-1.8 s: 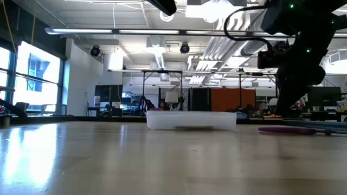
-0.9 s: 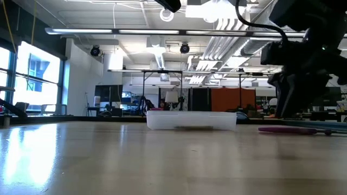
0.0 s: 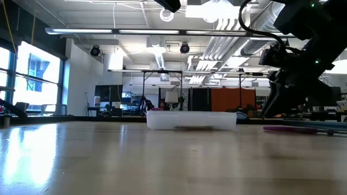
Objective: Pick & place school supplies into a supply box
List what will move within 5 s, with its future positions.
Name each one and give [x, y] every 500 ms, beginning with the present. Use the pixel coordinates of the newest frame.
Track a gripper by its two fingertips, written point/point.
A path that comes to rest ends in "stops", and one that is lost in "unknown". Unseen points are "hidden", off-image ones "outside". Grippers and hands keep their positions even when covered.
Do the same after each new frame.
purple-handled scissors: [305, 131] [305, 131] [305, 131] [305, 131] [305, 131] [295, 123] [282, 114] [248, 67] [198, 64] [181, 95] [183, 112]
robot's left gripper: [176, 11]/[178, 9] [176, 11]/[178, 9] [177, 10]/[178, 8] [178, 9]/[180, 7] [178, 9]/[180, 7] [180, 8]/[181, 6] [182, 10]/[183, 8] [189, 3]/[190, 1] outside outside outside
robot's right gripper: [265, 118]/[263, 115] [282, 127]/[280, 124] [281, 128]/[280, 125] [278, 129]/[279, 127] [285, 132]/[283, 130] [291, 142]/[288, 140] [259, 116]/[258, 116] [230, 33]/[230, 33] [180, 53]/[180, 53] [162, 99]/[162, 99] [170, 111]/[171, 110]

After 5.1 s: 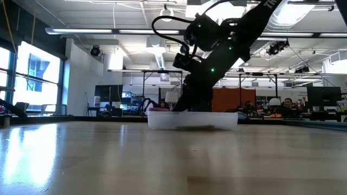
purple-handled scissors: [183, 115] [185, 116] [188, 117] [188, 117] [188, 117] [191, 117] [198, 118] [207, 118] [207, 118] hidden hidden
translucent supply box with hinged lid: [192, 120] [198, 121] [201, 121] [201, 121] [201, 121] [203, 121] [208, 121] [215, 121] stops
robot's left gripper: outside outside outside outside outside outside outside outside outside outside [155, 11]/[156, 10]
robot's right gripper: [172, 113]/[172, 112] [179, 121]/[179, 119] [179, 97]/[179, 96] [172, 97]/[172, 96] [176, 105]/[177, 104] [183, 114]/[183, 113] [196, 120]/[195, 118] [166, 100]/[167, 99] [171, 113]/[171, 111] [174, 108]/[175, 106] [193, 53]/[194, 53]

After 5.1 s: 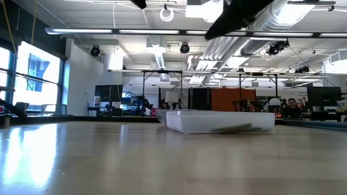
translucent supply box with hinged lid: [217, 121] [217, 121] [217, 121] [222, 122] [231, 119] [240, 114] [240, 110] [237, 113] [234, 116] [228, 116] [195, 115]
robot's left gripper: [146, 9]/[147, 9] [146, 49]/[147, 49] [167, 94]/[168, 94] [166, 120]/[167, 120] [179, 113]/[180, 113] [189, 94]/[190, 93] [223, 38]/[224, 36] [222, 40]/[224, 38] [212, 98]/[214, 97] [210, 114]/[211, 114] [171, 90]/[171, 91]
robot's right gripper: [204, 40]/[205, 40] [249, 79]/[249, 79] [255, 91]/[255, 92] [272, 119]/[272, 119] [282, 132]/[282, 132] [283, 133]/[283, 133] [279, 131]/[279, 131] [295, 135]/[295, 135] [288, 58]/[288, 58] [261, 102]/[261, 102] [251, 85]/[251, 85]

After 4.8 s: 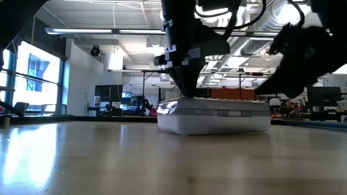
translucent supply box with hinged lid: [214, 116] [167, 115] stops
robot's left gripper: [183, 113]/[186, 113] [171, 35]/[173, 36] outside [73, 13]/[71, 6] [73, 26]/[69, 21] [78, 44]/[76, 41] [79, 47]/[77, 44] stops
robot's right gripper: [254, 94]/[254, 94] [245, 61]/[245, 61] [267, 12]/[267, 12] outside outside outside outside [295, 17]/[295, 17] [296, 18]/[296, 18] [290, 23]/[290, 23] [297, 32]/[297, 32]

